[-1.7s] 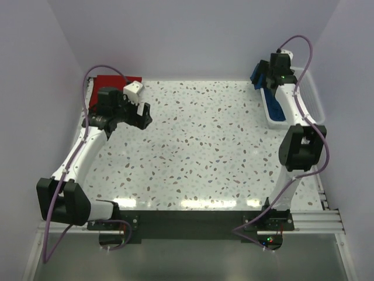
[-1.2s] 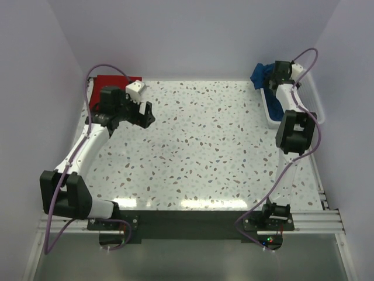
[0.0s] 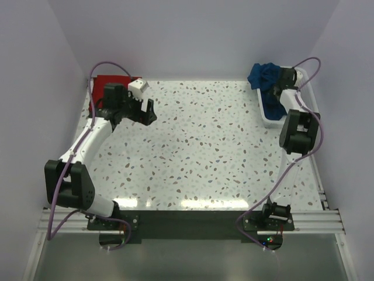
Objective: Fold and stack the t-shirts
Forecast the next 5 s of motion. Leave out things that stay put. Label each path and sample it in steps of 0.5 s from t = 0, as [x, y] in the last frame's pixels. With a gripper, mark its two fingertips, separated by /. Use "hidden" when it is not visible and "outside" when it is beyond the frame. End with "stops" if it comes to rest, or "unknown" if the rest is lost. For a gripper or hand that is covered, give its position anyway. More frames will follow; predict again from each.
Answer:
blue t-shirt: [271, 89] [268, 76] [241, 69] [205, 110] [192, 142] [192, 142] [192, 139] [194, 123] [219, 101] [207, 114] [181, 139]
robot's left gripper: [141, 110]/[156, 117] [138, 107]/[154, 114] [131, 106]/[147, 111] [122, 106]/[139, 116] [141, 134]/[150, 142] [145, 128]/[153, 133] [155, 135]/[156, 136] [141, 97]/[141, 97] [129, 92]/[129, 92] [129, 91]/[129, 91] [108, 122]/[126, 124]
robot's right gripper: [273, 95]/[273, 95] [281, 46]/[281, 46] [253, 21]/[254, 21] [247, 80]/[266, 74] [229, 131]/[241, 122] [235, 139]/[244, 132] [243, 139]/[243, 138] [247, 103]/[247, 103] [297, 51]/[297, 51] [237, 25]/[237, 25] [215, 99]/[224, 81]

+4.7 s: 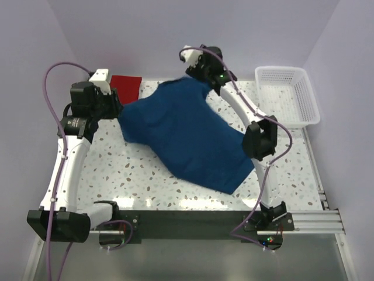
blue t-shirt: [186, 135] [178, 141] [178, 141] [179, 139] [180, 136] [180, 136] [180, 134] stops
robot's left gripper: [116, 107]/[123, 107] [115, 129]/[128, 133] [127, 144]/[133, 152] [161, 161]/[160, 168] [193, 181]/[189, 189] [201, 177]/[199, 182] [209, 166]/[209, 166] [186, 126]/[187, 129] [214, 158]/[211, 164] [221, 160]/[217, 165] [223, 164]/[222, 166]
robot's right gripper: [202, 69]/[211, 54] [228, 117]/[237, 100] [236, 155]/[241, 147] [235, 136]/[240, 132] [234, 126]/[239, 121] [238, 155]/[242, 150] [241, 149]/[245, 144] [243, 144]/[248, 140] [242, 148]/[245, 145] [248, 148]/[252, 146] [251, 148]/[255, 146]

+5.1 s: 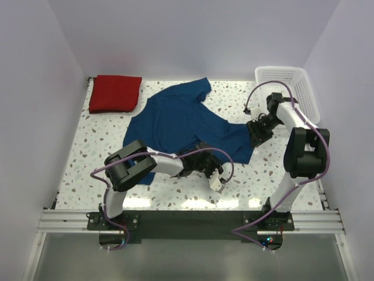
blue t-shirt: [180, 132] [182, 137] [186, 145] [186, 145] [186, 145] [184, 146] [184, 146] [185, 145] [186, 142] stops
robot's left gripper: [223, 164]/[222, 165] [229, 173]/[229, 173] [230, 199]/[225, 206] [159, 135]/[161, 139] [132, 163]/[133, 166] [127, 168]/[127, 173] [156, 99]/[161, 105] [157, 106]/[161, 109] [150, 103]/[153, 105] [143, 111]/[144, 112] [139, 105]/[146, 110]
robot's right gripper: [251, 148]/[255, 146] [252, 147]/[256, 145] [252, 145]/[257, 143] [244, 156]/[247, 153] [247, 154]/[250, 152] [250, 153]/[253, 150] [251, 148]/[254, 145] [250, 151]/[253, 148] [254, 134]/[257, 131] [254, 137]/[258, 133] [248, 139]/[254, 134]

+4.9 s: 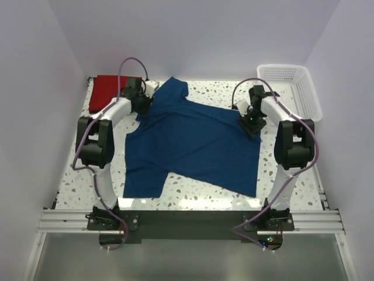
blue t-shirt: [186, 140] [186, 140] [188, 144] [189, 146] [189, 146] [189, 146] [189, 146] [189, 146] [189, 152] stops
robot's left gripper: [141, 108]/[147, 112] [136, 141]/[139, 146] [141, 169]/[142, 174] [143, 168]/[144, 178] [141, 174]/[142, 184] [142, 171]/[143, 182] [145, 165]/[146, 171] [152, 187]/[151, 191] [166, 204]/[164, 208] [150, 147]/[151, 151] [136, 163]/[137, 167]
robot's right gripper: [249, 139]/[255, 134] [251, 163]/[255, 158] [258, 170]/[261, 167] [263, 173]/[266, 166] [259, 191]/[260, 183] [257, 195]/[257, 187] [251, 179]/[252, 172] [252, 172]/[254, 166] [253, 169]/[255, 163] [250, 165]/[252, 160] [252, 175]/[254, 169]

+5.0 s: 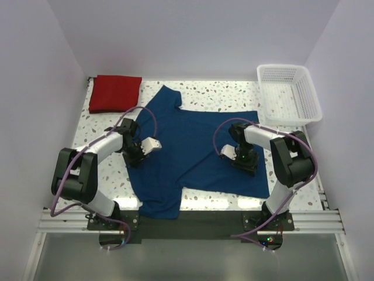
robot's left gripper: [136, 164]/[137, 167] [133, 165]/[135, 170] [148, 118]/[153, 125] [150, 114]/[156, 121] [151, 115]/[156, 122] [152, 115]/[158, 121] [152, 114]/[158, 121] [152, 114]/[158, 121] [150, 107]/[156, 113] [147, 103]/[152, 107] [145, 105]/[149, 108]
robot's right gripper: [252, 176]/[254, 170] [248, 174]/[249, 168] [240, 118]/[248, 114] [245, 113]/[252, 110] [244, 114]/[251, 111] [244, 115]/[252, 113] [246, 115]/[255, 113] [249, 116]/[254, 115] [250, 115]/[250, 115] stops

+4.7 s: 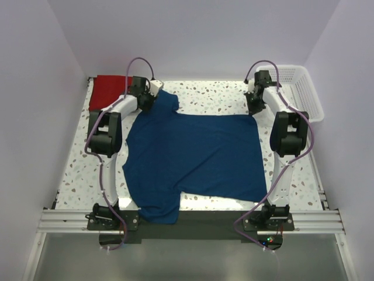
blue t-shirt: [188, 157] [188, 157] [188, 156] [188, 155] [190, 156] [190, 160] [191, 165] stops
robot's left gripper: [146, 105]/[150, 108] [146, 103]/[150, 105] [148, 104]/[149, 105] [146, 108]/[146, 108] [143, 100]/[143, 100] [139, 108]/[139, 108] [137, 123]/[137, 123] [136, 142]/[136, 142] [136, 145]/[136, 145] [136, 142]/[136, 142] [135, 125]/[138, 128]
robot's right gripper: [250, 115]/[250, 115] [250, 115]/[251, 115] [251, 114]/[251, 114] [251, 113]/[251, 113] [255, 107]/[255, 107] [258, 114]/[258, 114] [256, 126]/[256, 126] [255, 139]/[255, 139] [254, 140]/[254, 140] [255, 136]/[255, 136] [254, 140]/[259, 135]

